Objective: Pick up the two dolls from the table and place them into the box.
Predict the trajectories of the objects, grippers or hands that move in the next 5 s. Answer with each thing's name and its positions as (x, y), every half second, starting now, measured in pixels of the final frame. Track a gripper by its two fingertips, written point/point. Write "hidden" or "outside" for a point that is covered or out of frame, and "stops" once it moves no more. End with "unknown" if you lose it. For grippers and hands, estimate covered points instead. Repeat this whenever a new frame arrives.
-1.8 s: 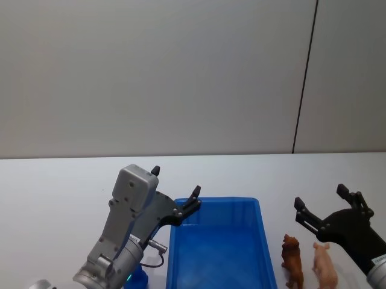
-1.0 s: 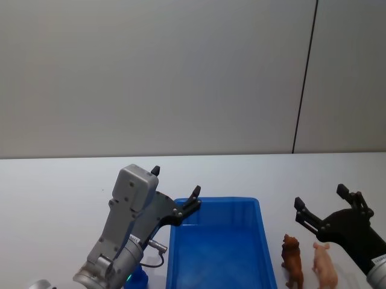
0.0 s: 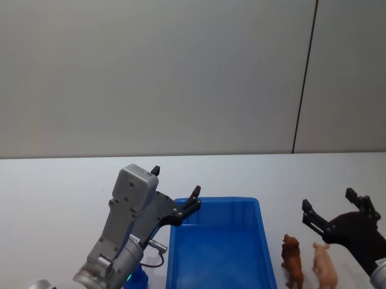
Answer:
pink toy pig: (324, 267) (324, 267) (324, 267) (324, 267) (324, 266) (325, 260) (317, 244) (273, 251) (232, 261) (210, 274) (210, 274)
robot's right gripper: (305, 204)/(346, 192) (313, 223)/(354, 213) (312, 249)/(352, 239) (309, 269)/(348, 259) (310, 274)/(335, 268) (318, 270)/(333, 267) (313, 245)/(329, 241) (276, 229)/(291, 223) (230, 237)/(253, 225) (228, 237)/(264, 221) (258, 229)/(297, 217)

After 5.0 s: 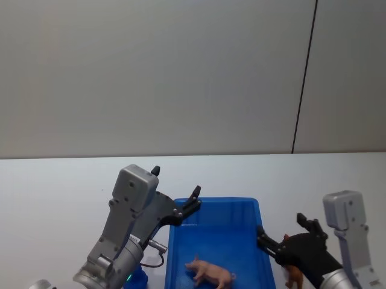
brown toy lion: (293, 262) (293, 262) (293, 262) (292, 261) (292, 253) (285, 230) (260, 216) (233, 234) (217, 245) stops
robot's left gripper: (157, 169)/(195, 188) (157, 169)/(195, 188) (157, 169)/(195, 188) (157, 169)/(195, 188) (157, 169)/(195, 188) (157, 169)/(195, 188) (157, 169)/(195, 188) (157, 169)/(195, 188) (157, 169)/(195, 188) (157, 169)/(195, 188) (141, 179)/(180, 196)
robot's right gripper: (258, 229)/(297, 217) (275, 246)/(314, 235) (280, 266)/(318, 256) (280, 273)/(305, 266) (288, 266)/(300, 263) (281, 241)/(293, 238) (254, 225)/(266, 221) (229, 229)/(255, 218) (245, 228)/(282, 215) (280, 228)/(320, 219) (293, 228)/(334, 221)

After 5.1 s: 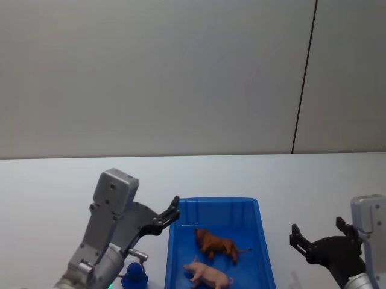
blue rounded toy: (135, 278) (135, 278) (135, 278) (135, 278) (134, 277) (131, 277) (128, 257) (145, 232) (177, 222) (205, 221) (213, 228)
robot's left gripper: (136, 182)/(174, 199) (118, 206)/(156, 220) (112, 233)/(149, 245) (109, 246)/(145, 258) (118, 256)/(145, 265) (127, 266)/(139, 270) (126, 249)/(136, 252) (144, 220)/(151, 223) (180, 210)/(185, 213) (210, 210)/(214, 214) (219, 211)/(223, 215)

